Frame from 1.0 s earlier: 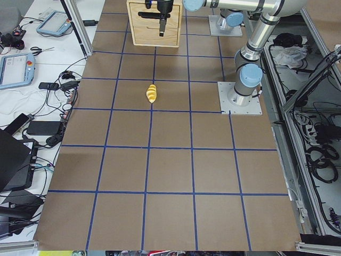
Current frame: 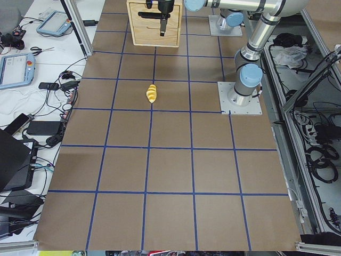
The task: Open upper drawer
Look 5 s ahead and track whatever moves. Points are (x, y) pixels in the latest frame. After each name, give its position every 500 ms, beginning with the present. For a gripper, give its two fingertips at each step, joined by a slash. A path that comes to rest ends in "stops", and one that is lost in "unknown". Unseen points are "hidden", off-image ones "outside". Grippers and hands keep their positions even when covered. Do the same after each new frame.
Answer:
wooden drawer with black handle: (155, 10) (155, 10) (155, 10) (155, 10) (155, 10) (154, 12) (154, 16) (154, 20) (154, 23) (153, 27) (153, 29)
black robot gripper: (162, 36)/(162, 33) (161, 37)/(161, 34) (160, 36)/(159, 33) (157, 32)/(156, 29) (154, 28)/(152, 25) (151, 30)/(149, 28) (149, 35)/(147, 33) (147, 41)/(145, 39) (146, 46)/(144, 43) (146, 51)/(144, 48) (152, 46)/(151, 43)

